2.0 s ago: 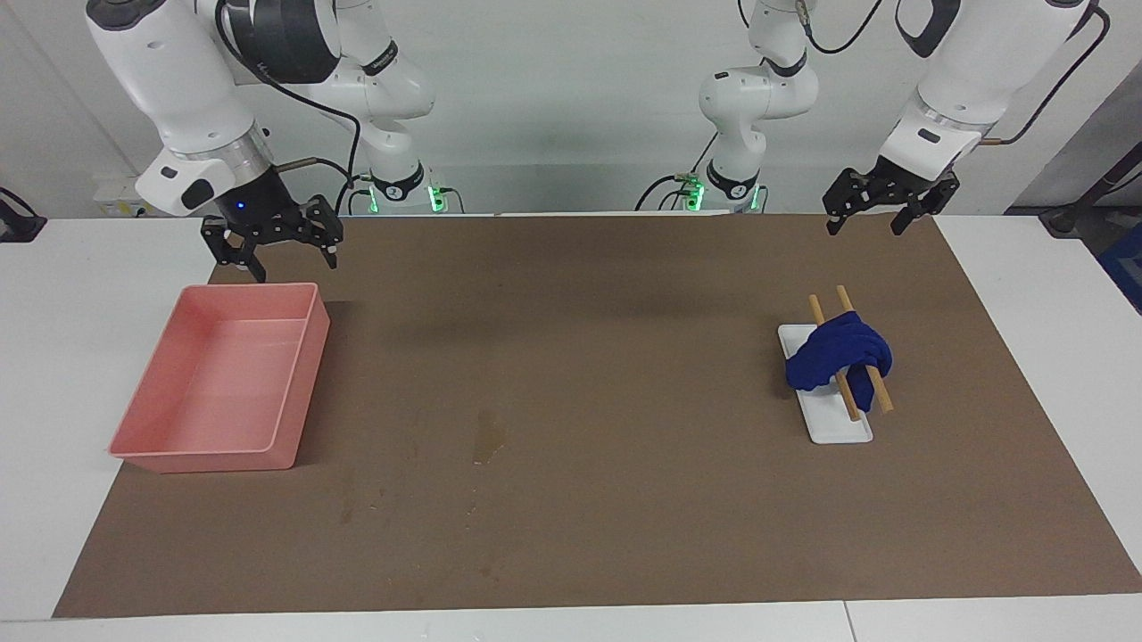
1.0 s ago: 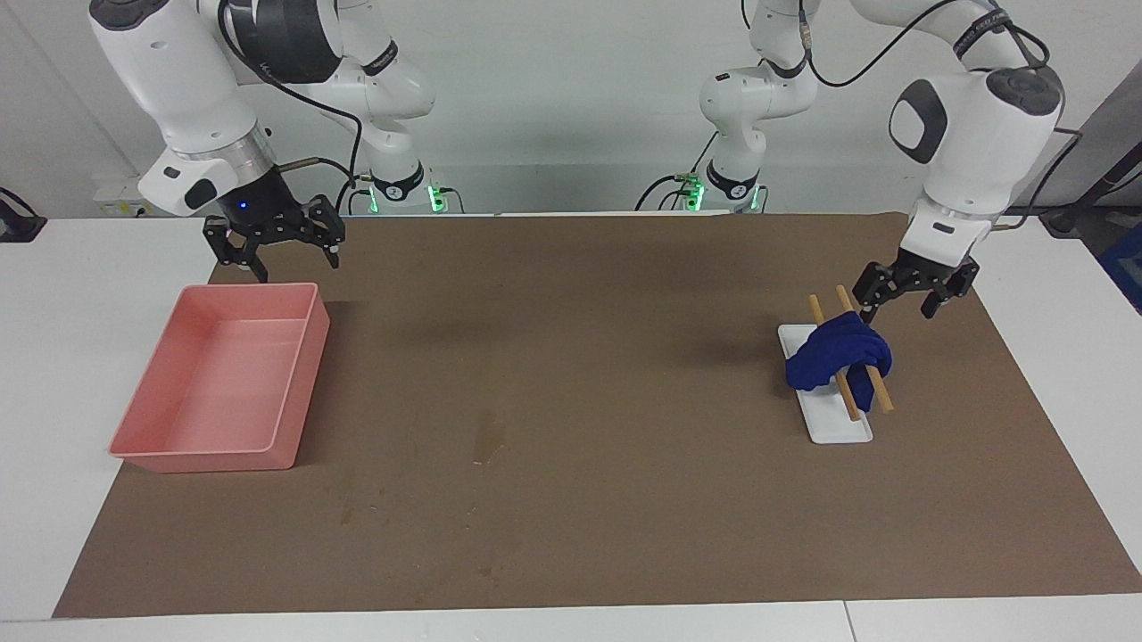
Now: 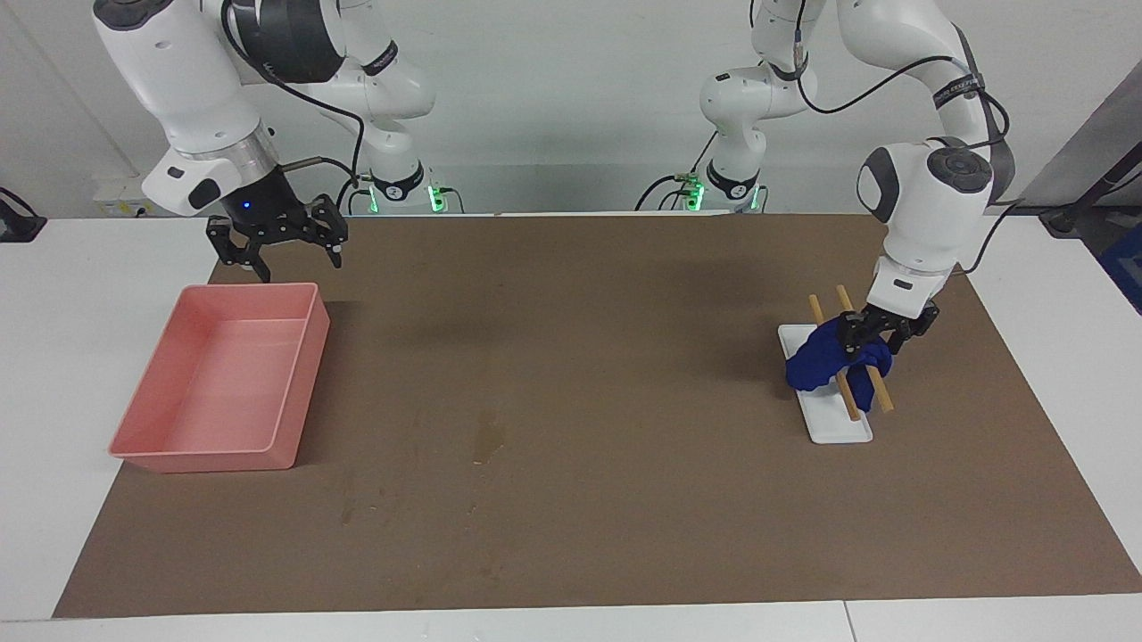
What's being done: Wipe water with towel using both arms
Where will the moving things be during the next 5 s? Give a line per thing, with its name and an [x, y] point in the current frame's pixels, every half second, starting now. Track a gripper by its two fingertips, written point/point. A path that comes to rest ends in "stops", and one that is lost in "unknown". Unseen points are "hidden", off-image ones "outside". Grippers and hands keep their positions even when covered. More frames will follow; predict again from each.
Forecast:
blue towel: [839, 357] [837, 357] [839, 348] [771, 336] [621, 337] [543, 325] [517, 300] [507, 288] [510, 295] [506, 295] [496, 344]
robot's left gripper: [853, 357]/[895, 349] [868, 354]/[882, 351] [857, 333]/[865, 330] [755, 316]/[755, 310] [651, 326]/[647, 318] [558, 299]/[554, 292] [540, 278]/[536, 272] [535, 271]/[531, 265] [532, 272]/[528, 266] [559, 286]/[543, 264] [651, 313]/[652, 289]
robot's right gripper: [270, 277]/[336, 263] [271, 277]/[336, 263] [273, 277]/[339, 263] [310, 273]/[369, 260] [398, 267]/[439, 263] [486, 256]/[511, 264] [494, 266]/[511, 282] [502, 272]/[517, 286] [512, 281]/[516, 284] [507, 281]/[511, 282] [500, 313]/[507, 313]

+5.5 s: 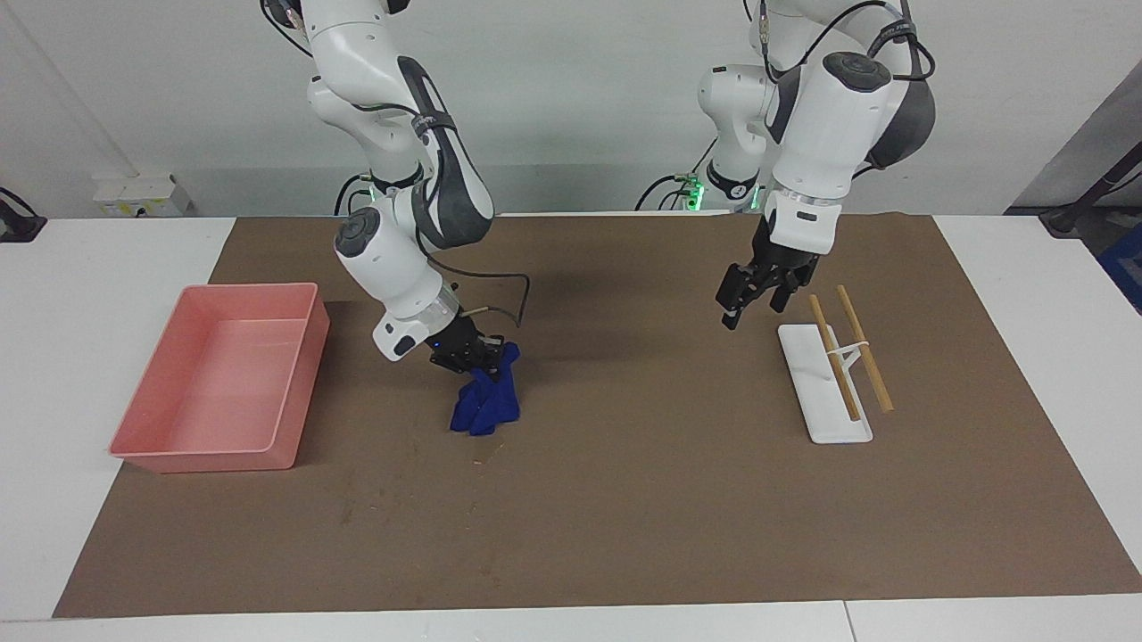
blue towel: [485, 394] [487, 412] [488, 436] [485, 449] [464, 473] [448, 488] [439, 483] [428, 447] [371, 329] [289, 330] [260, 351]
robot's left gripper: [733, 326]/[777, 310] [796, 296]/[856, 294] [844, 261]/[905, 261] [851, 252]/[911, 252] [849, 260]/[909, 260] [847, 259]/[907, 260] stops
robot's right gripper: [489, 379]/[496, 378] [494, 410]/[501, 408] [496, 443]/[503, 441] [493, 457]/[501, 455] [472, 474]/[480, 472] [456, 486]/[464, 483] [439, 477]/[448, 474] [415, 387]/[425, 384] [374, 298]/[384, 295] [268, 307]/[278, 303] [241, 338]/[251, 333]

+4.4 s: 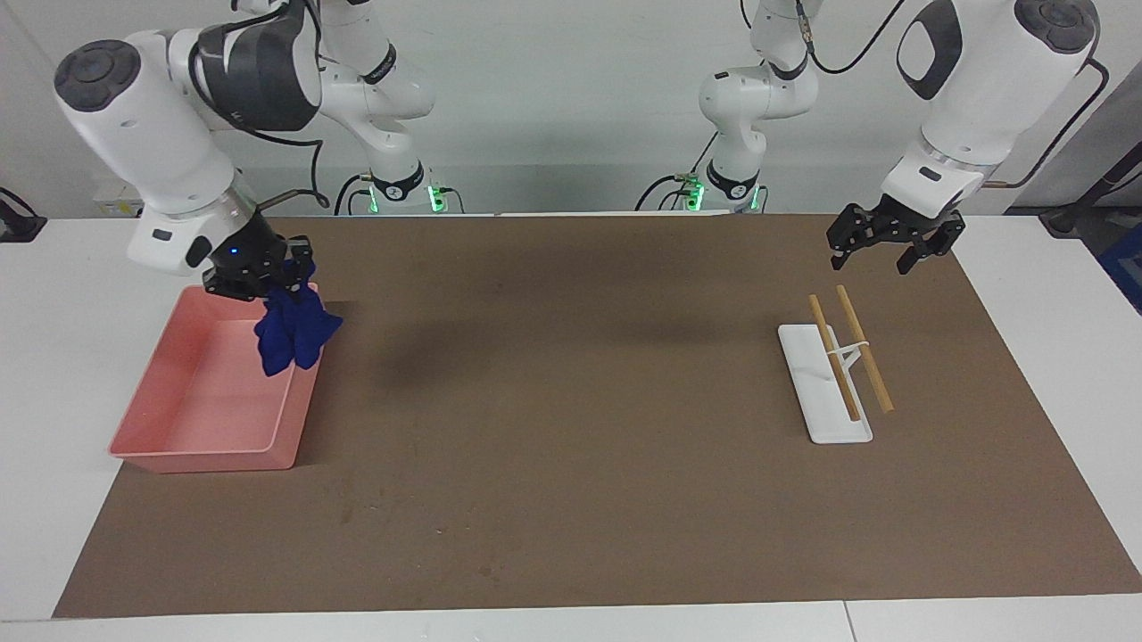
blue towel: [294, 326] [263, 347] [245, 368] [250, 394] stops
robot's right gripper: [284, 303]/[294, 299] [246, 334]/[256, 330] [212, 357]/[221, 353] [205, 366]/[237, 348] [214, 338]/[276, 310] [290, 287]/[355, 270] [316, 264]/[382, 251] [312, 267]/[378, 255] [299, 273]/[366, 262] [282, 275]/[349, 266] [259, 276]/[326, 269]

